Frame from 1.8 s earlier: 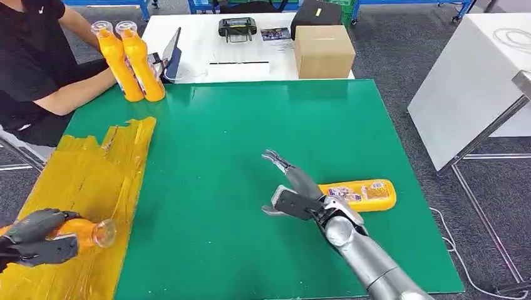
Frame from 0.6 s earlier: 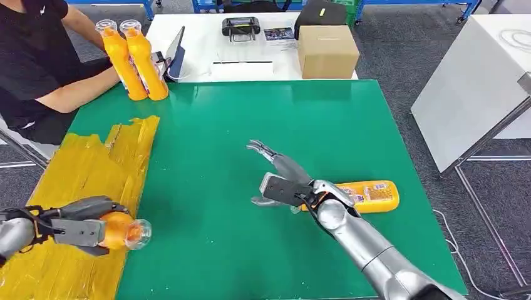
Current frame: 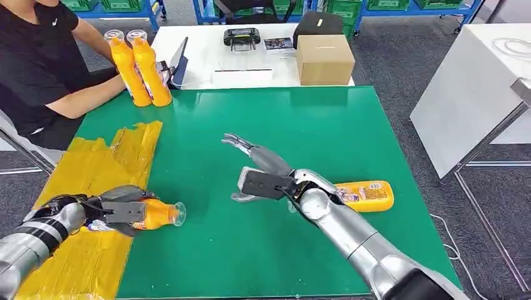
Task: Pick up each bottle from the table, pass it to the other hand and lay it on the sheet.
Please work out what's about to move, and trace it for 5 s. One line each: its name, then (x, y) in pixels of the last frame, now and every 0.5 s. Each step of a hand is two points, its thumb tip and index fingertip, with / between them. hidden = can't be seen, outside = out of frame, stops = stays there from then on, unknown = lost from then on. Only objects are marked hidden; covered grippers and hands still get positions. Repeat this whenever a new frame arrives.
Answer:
orange detergent bottle: (128, 215) (126, 220) (125, 234) (125, 236) (122, 236) (72, 221) (25, 160) (76, 64) (99, 66) (104, 67) (104, 67)
orange detergent bottle: (344, 197) (342, 194) (344, 194) (344, 194) (344, 194) (344, 194) (352, 196) (373, 201) (373, 201) (377, 202) (384, 205)
orange detergent bottle: (129, 70) (122, 66) (121, 64) (119, 62) (119, 62) (119, 62) (119, 62) (119, 62) (122, 62) (127, 62) (127, 62)
orange detergent bottle: (150, 70) (144, 66) (144, 64) (142, 62) (142, 62) (142, 62) (142, 62) (142, 62) (145, 61) (149, 61) (149, 61)
left robot hand: (139, 233)/(157, 197) (150, 228)/(166, 186) (154, 219)/(164, 183) (131, 201)/(137, 153) (83, 186)/(93, 131) (83, 181)/(96, 130) (81, 182)/(96, 131) (74, 184)/(90, 131) (74, 182)/(92, 130) (74, 180)/(92, 129) (75, 178)/(93, 129)
right robot hand: (231, 196)/(222, 140) (231, 200)/(220, 145) (250, 211)/(241, 157) (285, 239)/(276, 184) (300, 239)/(293, 188) (315, 219)/(313, 176) (336, 216)/(335, 177) (365, 217)/(365, 184) (365, 217)/(370, 182) (370, 217)/(373, 184) (380, 219)/(382, 188)
human hand (person's right) on the left: outside outside outside (75, 84)/(87, 95) (62, 189)/(62, 213) (60, 219)/(55, 245) outside (81, 81)/(93, 94) (100, 82)/(111, 94) (101, 73)/(112, 82) (97, 56)/(108, 61)

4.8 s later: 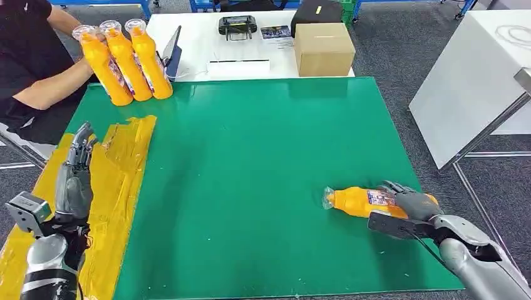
orange detergent bottle: (382, 204) (385, 206) (388, 208) (354, 197) (285, 169) (232, 170) (184, 179) (162, 188) (162, 194) (163, 196) (154, 192)
left robot hand: (73, 178)/(92, 129) (78, 177)/(93, 129) (82, 177)/(94, 129) (88, 172)/(99, 129) (137, 177)/(130, 134) (163, 189)/(152, 141) (181, 203)/(170, 148) (186, 206)/(176, 152) (184, 203)/(173, 165) (185, 203)/(173, 174) (176, 202)/(164, 171)
right robot hand: (377, 218)/(378, 186) (384, 221)/(388, 191) (390, 225)/(397, 196) (366, 221)/(364, 186) (294, 201)/(303, 163) (243, 205)/(253, 164) (201, 217)/(208, 172) (182, 225)/(188, 180) (179, 229)/(187, 186) (178, 230)/(187, 188) (187, 227)/(194, 182)

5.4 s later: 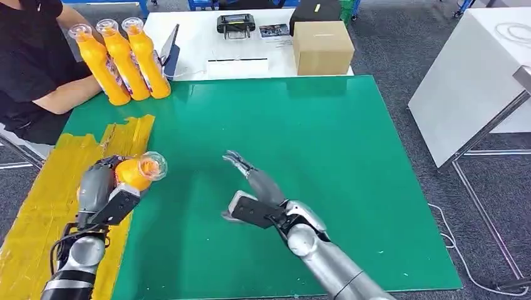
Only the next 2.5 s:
orange detergent bottle: (118, 180) (109, 202) (114, 207) stops
left robot hand: (135, 194)/(122, 157) (124, 214)/(120, 179) (126, 223)/(130, 184) (106, 206)/(105, 164) (80, 184)/(71, 138) (91, 215)/(95, 145)
right robot hand: (222, 215)/(223, 157) (231, 204)/(234, 145) (232, 198)/(234, 139) (230, 207)/(231, 147) (228, 219)/(227, 158) (251, 223)/(238, 157)

